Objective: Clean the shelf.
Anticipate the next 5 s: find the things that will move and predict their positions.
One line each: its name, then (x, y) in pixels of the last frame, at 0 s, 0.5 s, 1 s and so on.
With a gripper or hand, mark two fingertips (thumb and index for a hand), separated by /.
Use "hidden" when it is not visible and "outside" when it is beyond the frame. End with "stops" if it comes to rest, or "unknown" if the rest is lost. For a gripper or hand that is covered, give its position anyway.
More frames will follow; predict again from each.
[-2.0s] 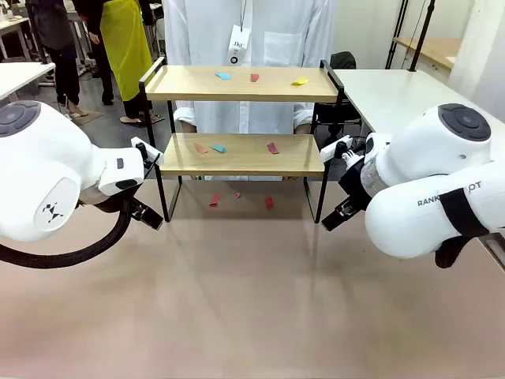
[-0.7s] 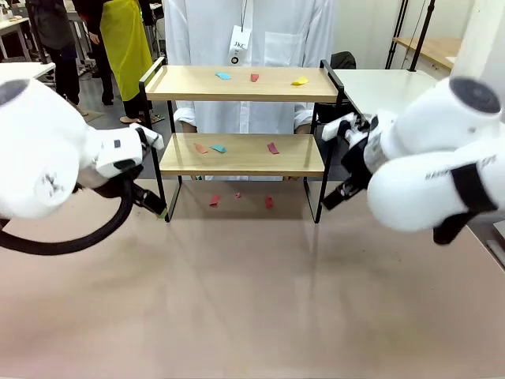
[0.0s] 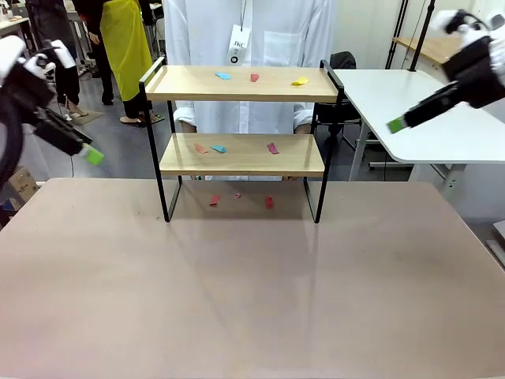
hand on the left: (200, 173)/(195, 180) (200, 173)/(195, 180) (200, 173)/(195, 180) (200, 173)/(195, 180) (200, 173)/(195, 180) (200, 173)/(195, 180) (200, 173)/(195, 180) (200, 173)/(195, 180) (200, 173)/(195, 180) (200, 173)/(195, 180) (166, 144)/(163, 157)
robot's left gripper: (96, 161)/(88, 144) (62, 166)/(71, 149) (62, 170)/(70, 154) (51, 163)/(59, 151) (53, 158)/(64, 147) (55, 157)/(63, 142) (56, 157)/(63, 141) (49, 150)/(57, 134) stops
robot's right gripper: (413, 115)/(393, 127) (447, 131)/(440, 143) (446, 137)/(440, 149) (459, 130)/(457, 137) (459, 136)/(465, 143) (458, 137)/(462, 146) (461, 133)/(464, 142) (466, 126)/(468, 135) stops

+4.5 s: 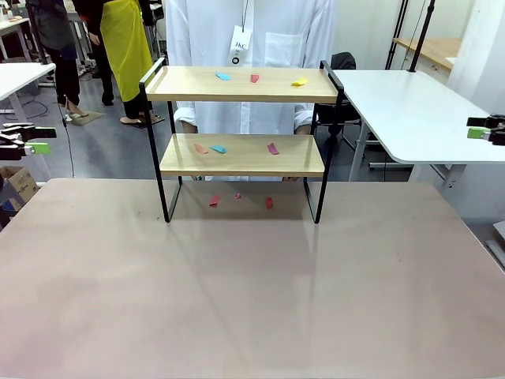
turquoise microfiber duster: hidden hidden (147, 118) (137, 126) (137, 118) (136, 114) (136, 113) (134, 114) (132, 114) (130, 113) (129, 112)
hand on the left: (200, 173)/(195, 180) (166, 144)/(163, 157) (132, 114)/(131, 133) (118, 125)/(122, 148) (120, 111)/(122, 136) (121, 107)/(124, 131) (120, 106)/(125, 131) (118, 107)/(123, 132) (117, 108)/(122, 133) stops
hand on the right: (286, 173)/(286, 181) (286, 173)/(285, 181) (285, 174)/(284, 182) (288, 173)/(287, 182) (296, 171)/(297, 179) (296, 171)/(297, 180) (290, 173)/(289, 181) (287, 172)/(286, 180) stops
robot's left gripper: (49, 149)/(56, 133) (49, 149)/(56, 133) (49, 149)/(56, 133) (49, 149)/(56, 133) (49, 149)/(56, 133) (49, 149)/(56, 133) (49, 146)/(54, 130) (60, 101)/(53, 92) (83, 91)/(64, 80) (98, 113)/(75, 101) (103, 117)/(80, 105)

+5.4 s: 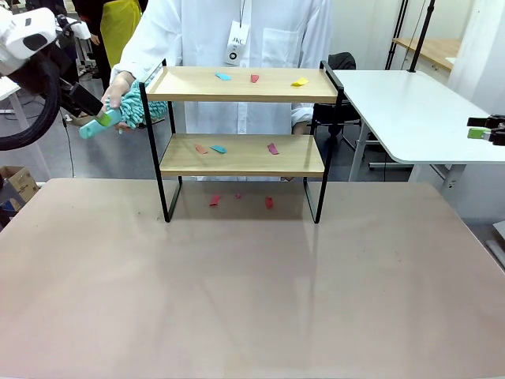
turquoise microfiber duster: (129, 112) (127, 111) (126, 111) (125, 109) (123, 106) (120, 102) (121, 104) (122, 105) (112, 116) (46, 131) (27, 172)
hand on the left: (114, 107)/(121, 133) (111, 107)/(119, 133) (110, 107)/(118, 133) (109, 107)/(116, 132) (118, 117)/(128, 137) (128, 127)/(140, 141) (183, 157)/(181, 167) (199, 165)/(193, 174) stops
robot's left gripper: (106, 122)/(81, 113) (112, 125)/(83, 118) (104, 128)/(92, 125) (105, 134)/(94, 131) (96, 132)/(92, 131) (92, 128)/(88, 127) (95, 132)/(91, 131) (95, 132)/(91, 131) (67, 137)/(63, 135) outside outside

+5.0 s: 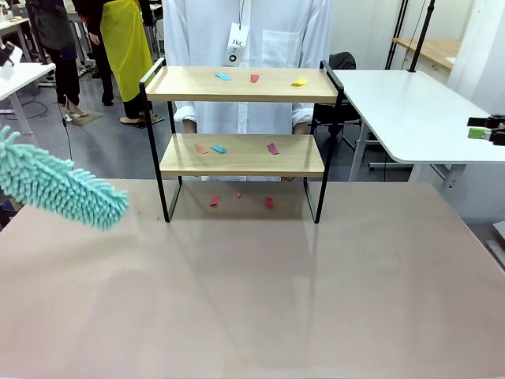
turquoise microfiber duster: (27, 172) (24, 217) (24, 216) (24, 216) (24, 216) (24, 216) (24, 216) (24, 216) (74, 203) (128, 211) (163, 224)
hand on the left: (200, 166)/(194, 174) (200, 166)/(194, 174) (200, 166)/(194, 174) (200, 166)/(194, 174) (200, 165)/(195, 174) (204, 163)/(199, 172) (208, 161)/(202, 171) (211, 159)/(206, 170) (206, 161)/(200, 171) (201, 163)/(196, 173) (199, 165)/(193, 174)
hand on the right: (285, 173)/(284, 181) (285, 173)/(284, 181) (285, 173)/(284, 181) (280, 163)/(280, 173) (249, 159)/(249, 171) (248, 164)/(249, 175) (248, 169)/(250, 179) (247, 174)/(251, 184) (246, 174)/(251, 184) (247, 174)/(252, 184) (263, 170)/(267, 180)
robot's left gripper: outside outside outside outside outside outside outside outside outside (33, 208)/(35, 206) (85, 248)/(85, 245)

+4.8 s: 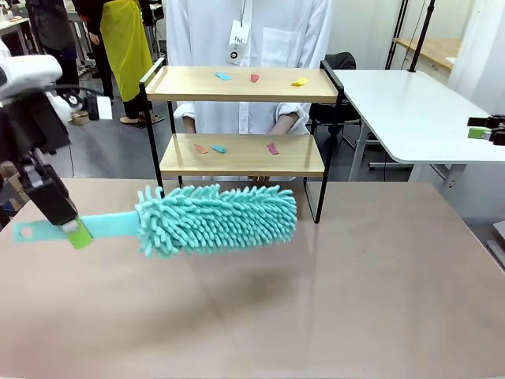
turquoise microfiber duster: (161, 223) (166, 225) (197, 225) (235, 225) (267, 223) (275, 216) (282, 210) (287, 203) (294, 207) (291, 211) (285, 213)
hand on the right: (248, 174)/(253, 184) (285, 165)/(287, 175) stops
robot's left gripper: (81, 242)/(81, 240) (86, 244)/(86, 241) (161, 258)/(158, 255) (211, 264)/(206, 262) (245, 259)/(239, 259) (267, 253)/(262, 253) (274, 249)/(269, 250) (297, 238)/(291, 240) (301, 246)/(296, 247) (297, 254)/(292, 255) (299, 258)/(294, 259)

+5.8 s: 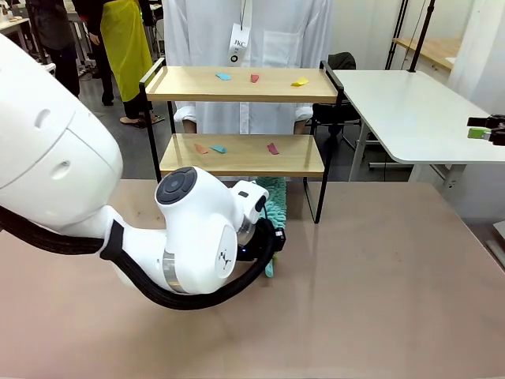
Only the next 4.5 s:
turquoise microfiber duster: (271, 212) (243, 210) (219, 207) (202, 203) (187, 198) (173, 190) (173, 193) (178, 195) (196, 197) (205, 205)
robot's left gripper: (275, 255)/(271, 257) (245, 253)/(240, 254) (216, 248)/(211, 249) (195, 242)/(191, 243) (185, 239)/(181, 240) (165, 226)/(160, 226) (166, 227)/(160, 227) (168, 230)/(163, 229) (175, 225)/(171, 224) (158, 233)/(155, 231)

